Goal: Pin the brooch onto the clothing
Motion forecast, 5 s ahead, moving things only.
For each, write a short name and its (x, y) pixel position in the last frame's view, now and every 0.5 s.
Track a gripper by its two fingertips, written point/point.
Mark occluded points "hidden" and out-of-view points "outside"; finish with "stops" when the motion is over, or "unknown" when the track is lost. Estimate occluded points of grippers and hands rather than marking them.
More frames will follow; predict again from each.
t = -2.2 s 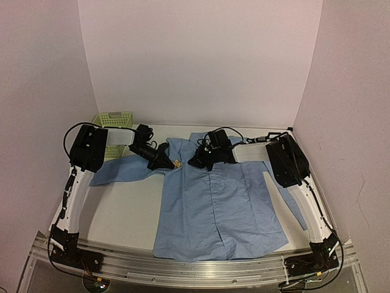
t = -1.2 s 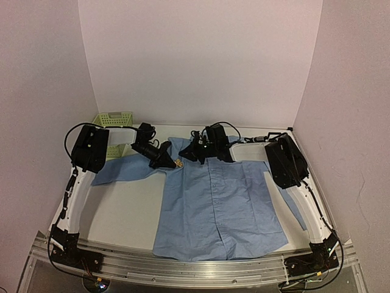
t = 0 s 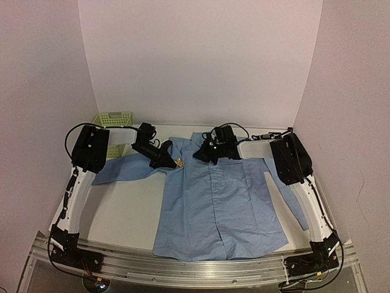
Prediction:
robot's left gripper: (175, 167)/(175, 167) (175, 167)/(175, 167) (175, 166)/(175, 166) (175, 166)/(175, 166) (175, 166)/(175, 166) (175, 166)/(175, 166) (173, 166)/(176, 163) (170, 164)/(174, 162) (166, 150)/(167, 155) (170, 161)/(170, 161) (171, 163)/(171, 163)
robot's right gripper: (194, 156)/(194, 156) (184, 161)/(184, 161) (183, 159)/(183, 160) (181, 159)/(182, 159) stops

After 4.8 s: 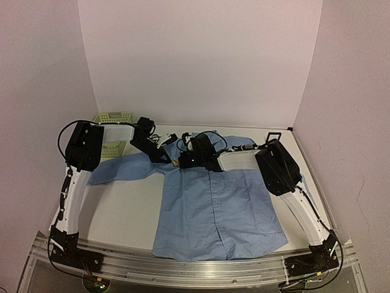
robot's right gripper: (179, 160)/(179, 160) (179, 161)/(179, 161) (179, 161)/(179, 161) (179, 162)/(179, 162) (178, 162)/(178, 162) (175, 165)/(175, 165) (177, 163)/(177, 163) (179, 160)/(179, 160) (179, 154)/(182, 155) (187, 144)/(189, 140) (183, 161)/(184, 157)

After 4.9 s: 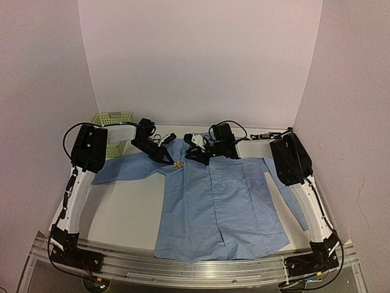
robot's right gripper: (186, 157)/(187, 153) (180, 160)/(180, 159) (181, 162)/(182, 161) (180, 161)/(180, 161) stops

